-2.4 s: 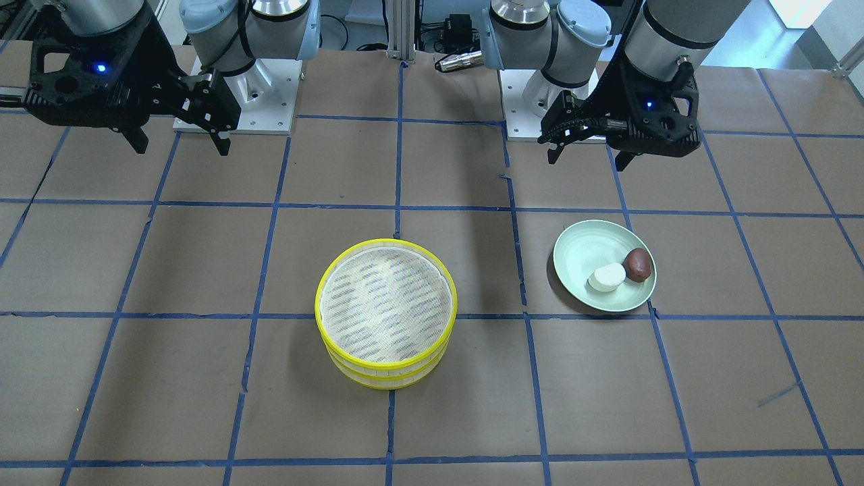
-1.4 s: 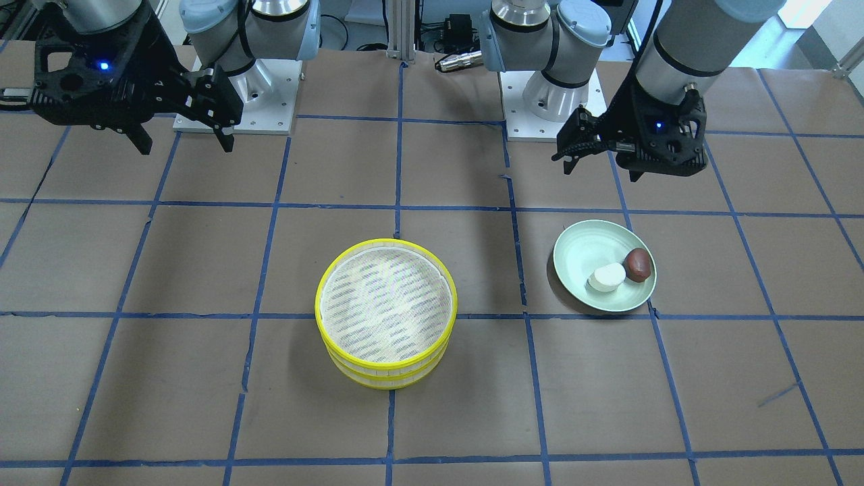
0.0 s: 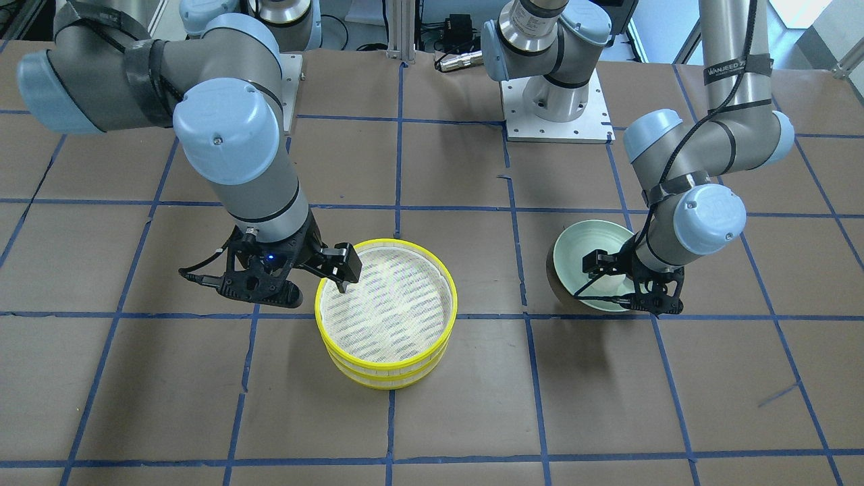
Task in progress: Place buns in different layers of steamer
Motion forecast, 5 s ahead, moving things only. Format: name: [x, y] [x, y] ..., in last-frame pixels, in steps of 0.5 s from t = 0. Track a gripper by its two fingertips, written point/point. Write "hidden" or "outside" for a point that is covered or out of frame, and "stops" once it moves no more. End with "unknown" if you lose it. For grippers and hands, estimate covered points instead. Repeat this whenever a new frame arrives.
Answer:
yellow-rimmed steamer layer: [386, 308] [386, 308] [386, 308] [386, 308] [345, 302] [297, 295] [268, 291] [252, 291] [236, 290] [312, 319] [348, 319]
white bun: hidden hidden hidden [612, 270] [573, 282] [528, 295] [481, 314] [431, 336] [382, 358] hidden hidden
robot's left gripper: [638, 278]/[592, 273] [628, 281]/[589, 277] [620, 286]/[611, 286] [623, 268]/[615, 268] [578, 269]/[570, 269] [543, 288]/[536, 288] [460, 303]/[453, 303] [412, 308]/[396, 309] [450, 307]/[397, 305] [551, 296]/[496, 288] [635, 282]/[583, 271]
robot's right gripper: [340, 285]/[282, 277] [343, 298]/[288, 288] [336, 305]/[288, 296] [326, 299]/[310, 296] [316, 292]/[311, 292] [259, 281]/[254, 280] [165, 285]/[159, 284] [160, 284]/[154, 284] [165, 284]/[159, 284] [238, 297]/[233, 296] [308, 307]/[304, 306]

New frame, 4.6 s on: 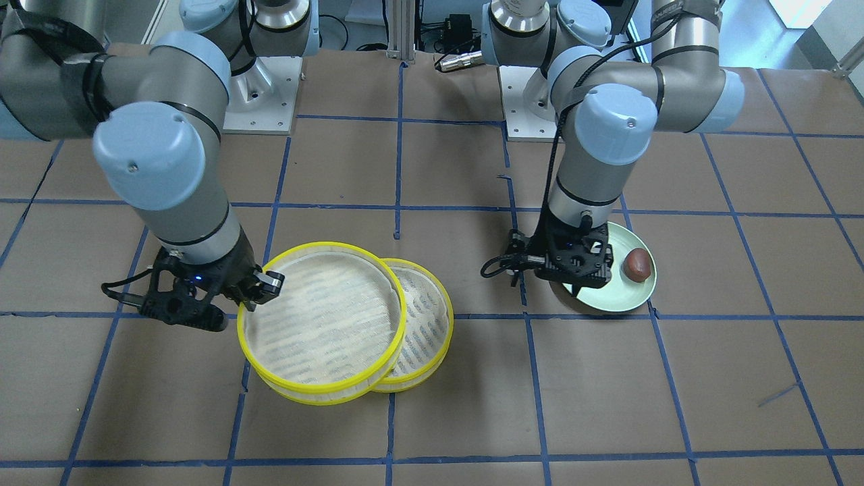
yellow-rimmed steamer layer: [323, 323] [352, 319] [382, 315] stops
brown bun: [637, 265] [637, 265] [637, 265] [637, 265] [636, 269] [635, 277] [634, 285] [581, 295] [509, 305] [475, 310] [441, 315]
robot's left gripper: [566, 294]/[511, 285] [643, 279]/[592, 268] [678, 263]/[632, 253] [663, 258]/[621, 252] [642, 259]/[617, 256] [629, 261]/[626, 261] [641, 274]/[637, 274] [592, 286]/[588, 286] [508, 293]/[504, 293] [437, 309]/[431, 310] [442, 307]/[408, 312]
robot's right gripper: [250, 301]/[245, 300] [312, 306]/[308, 305] [316, 295]/[311, 294] [320, 290]/[316, 289] [321, 291]/[317, 290] [322, 291]/[318, 290] [323, 291]/[318, 290] [328, 292]/[312, 288] [294, 281]/[257, 274] [217, 190]/[172, 184] [234, 156]/[182, 152]

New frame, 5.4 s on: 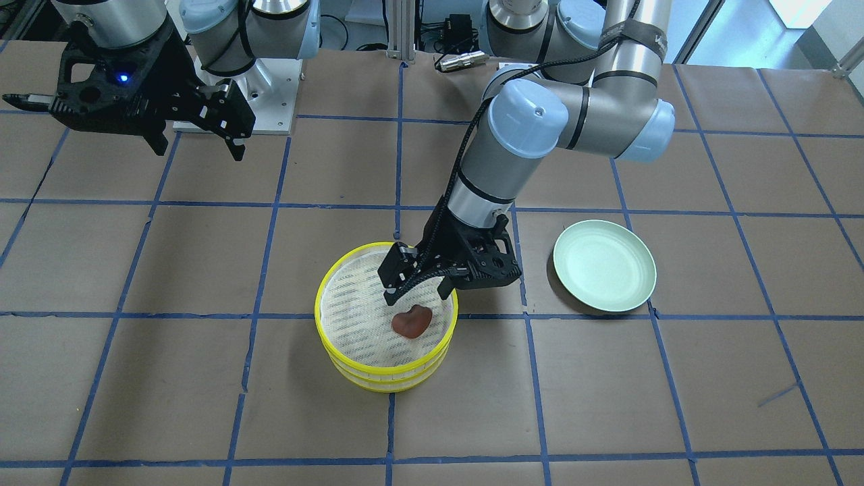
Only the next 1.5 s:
robot's left gripper: [438, 296]/[389, 301] [445, 298]/[391, 296] [554, 294]/[496, 294] [616, 202]/[556, 202]

